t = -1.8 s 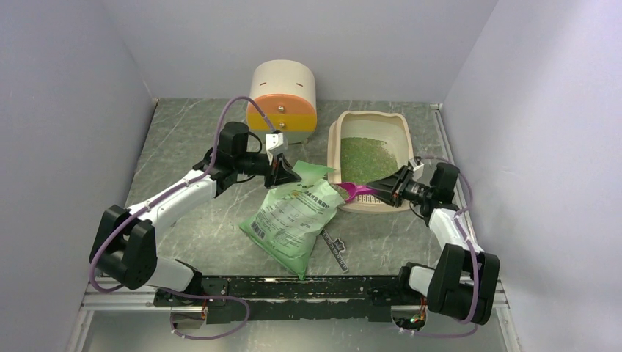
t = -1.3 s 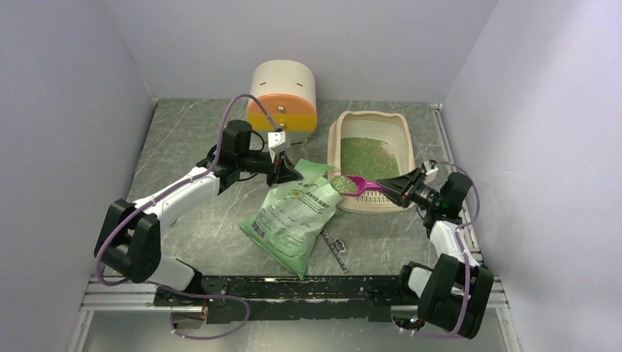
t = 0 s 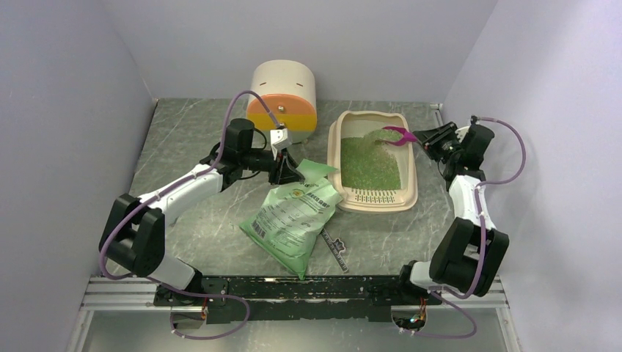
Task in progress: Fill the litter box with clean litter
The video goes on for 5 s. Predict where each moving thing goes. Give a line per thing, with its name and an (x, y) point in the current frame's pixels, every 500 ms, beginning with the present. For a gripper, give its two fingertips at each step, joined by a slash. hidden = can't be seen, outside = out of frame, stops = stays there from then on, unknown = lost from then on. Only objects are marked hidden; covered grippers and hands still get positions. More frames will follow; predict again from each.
magenta litter scoop: (398, 136) (406, 154) (394, 153) (377, 152) (364, 164) (359, 172) (349, 179) (337, 187) (327, 189) (322, 188) (325, 195)
robot's left gripper: (305, 174)/(305, 179) (302, 169)/(303, 179) (294, 165)/(299, 179) (289, 159)/(300, 177) (301, 162)/(308, 173) (308, 170)/(308, 171) stops
robot's right gripper: (414, 133)/(416, 138) (421, 150)/(426, 154) (387, 146)/(393, 147) (383, 139)/(389, 140) (371, 155)/(376, 157) (373, 156)/(378, 157) (359, 172)/(363, 174) (342, 179)/(346, 180) (329, 185)/(334, 184) (322, 187)/(326, 187) (332, 191)/(334, 193)

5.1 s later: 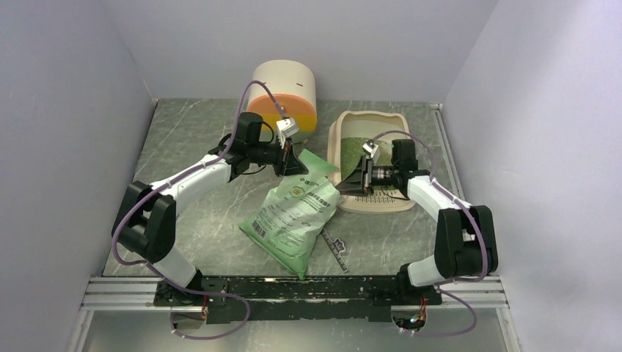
magenta litter scoop: (326, 196) (339, 190) (339, 193) (346, 193) (355, 193) (358, 193) (362, 193) (367, 184) (374, 173) (403, 151) (412, 138)
robot's left gripper: (309, 172)/(309, 172) (309, 172)/(309, 172) (309, 173)/(309, 173) (308, 174)/(309, 174) (309, 174)/(309, 174) (309, 175)/(309, 176) (309, 176)/(309, 176) (309, 175)/(309, 175) (309, 175)/(309, 175) (309, 170)/(311, 178) (299, 162)/(304, 175)
robot's right gripper: (336, 188)/(337, 191) (353, 183)/(354, 186) (343, 191)/(343, 195) (359, 186)/(359, 191) (369, 188)/(369, 192) (375, 192)/(374, 196) (379, 193)/(378, 197) (386, 187)/(384, 191) (396, 178)/(394, 182) (419, 154)/(419, 159) (426, 137)/(428, 142)

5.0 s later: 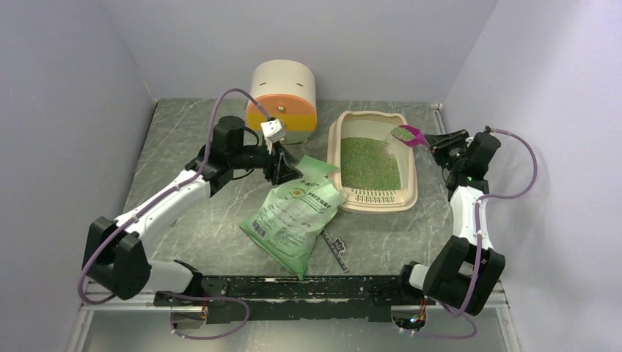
magenta litter scoop: (412, 137) (411, 154) (405, 171) (381, 157) (379, 158) (358, 173) (352, 181) (347, 186) (347, 188) (339, 191) (331, 194)
robot's left gripper: (298, 162)/(303, 175) (287, 164)/(293, 179) (283, 170)/(290, 186) (280, 169)/(288, 185) (275, 175)/(287, 190) (288, 168)/(300, 183) (299, 172)/(305, 183) (306, 180)/(310, 190) (313, 187)/(314, 190) (311, 193)/(311, 193) (309, 195)/(309, 195)
robot's right gripper: (426, 137)/(428, 142) (425, 143)/(428, 148) (416, 170)/(421, 174) (385, 151)/(391, 154) (385, 151)/(392, 153) (367, 163)/(372, 165) (361, 171)/(366, 172) (354, 176)/(358, 178) (353, 179)/(357, 180) (342, 187)/(347, 187) (334, 193)/(340, 193)

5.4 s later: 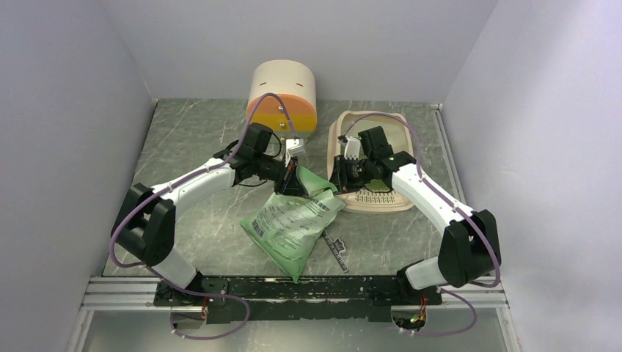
magenta litter scoop: (324, 197) (317, 204) (320, 205) (338, 201) (346, 205) (347, 205) (349, 205) (352, 204) (354, 202) (356, 200) (357, 194)
robot's right gripper: (324, 194)/(328, 194) (322, 201)/(326, 202) (326, 200)/(327, 202) (353, 192)/(353, 195) (359, 198)/(359, 202) (358, 200)/(358, 204) (361, 198)/(361, 202) (368, 198)/(367, 202) (369, 198)/(369, 202) (373, 194)/(372, 198) (377, 190)/(376, 194)

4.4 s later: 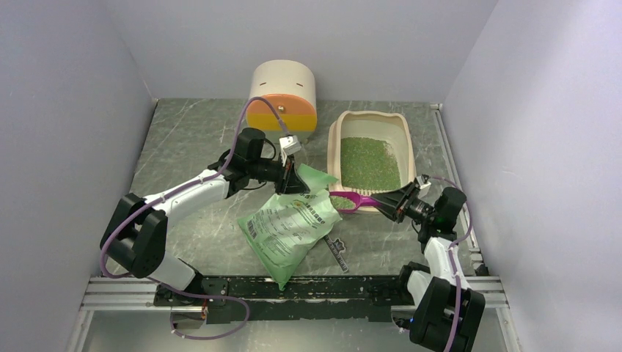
magenta litter scoop: (356, 201) (356, 196) (364, 183) (375, 166) (399, 149) (403, 133) (398, 148) (393, 164) (389, 169) (382, 167) (367, 182)
robot's left gripper: (310, 191)/(310, 191) (310, 190)/(310, 190) (311, 189)/(311, 190) (311, 190)/(311, 190) (310, 185)/(312, 191) (298, 171)/(304, 186) (284, 177)/(292, 193) (277, 179)/(286, 196) (274, 181)/(284, 198) (269, 184)/(281, 198) (267, 188)/(280, 200)
robot's right gripper: (372, 196)/(371, 199) (376, 192)/(375, 196) (384, 180)/(383, 185) (398, 165)/(397, 169) (417, 149)/(417, 154) (418, 131)/(420, 137) (421, 134)/(424, 139) (416, 160)/(420, 164) (394, 169)/(398, 172) (399, 153)/(405, 155) (377, 172)/(383, 173)

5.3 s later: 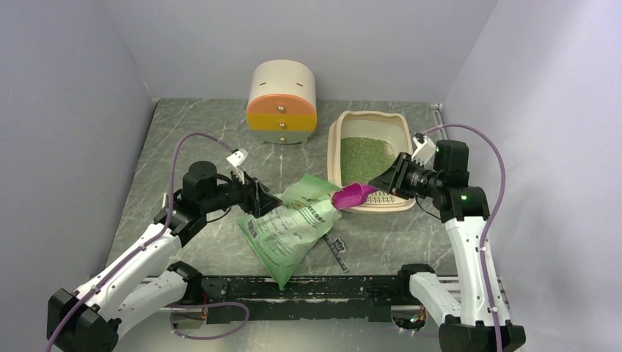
magenta litter scoop: (357, 194) (351, 200) (340, 204) (329, 206) (317, 211) (307, 217) (302, 220) (301, 223) (314, 221) (327, 219) (333, 221)
green litter bag: (290, 227) (290, 227) (290, 227) (290, 228) (285, 232) (280, 235) stops
robot's left gripper: (269, 189)/(281, 200) (280, 189)/(292, 200) (306, 183)/(311, 191) (317, 193)/(318, 197) (309, 201)/(309, 201) (304, 203)/(304, 204) (298, 204)/(298, 204) (293, 204)/(294, 205) (289, 204)/(290, 204) stops
robot's right gripper: (370, 183)/(375, 185) (361, 191)/(365, 193) (347, 192)/(352, 192) (334, 198)/(339, 198) (323, 206)/(327, 206) (313, 215)/(315, 217) (308, 220)/(310, 223) (311, 221)/(311, 225) (329, 212)/(328, 215) (342, 210)/(341, 213) (346, 213)/(346, 217)

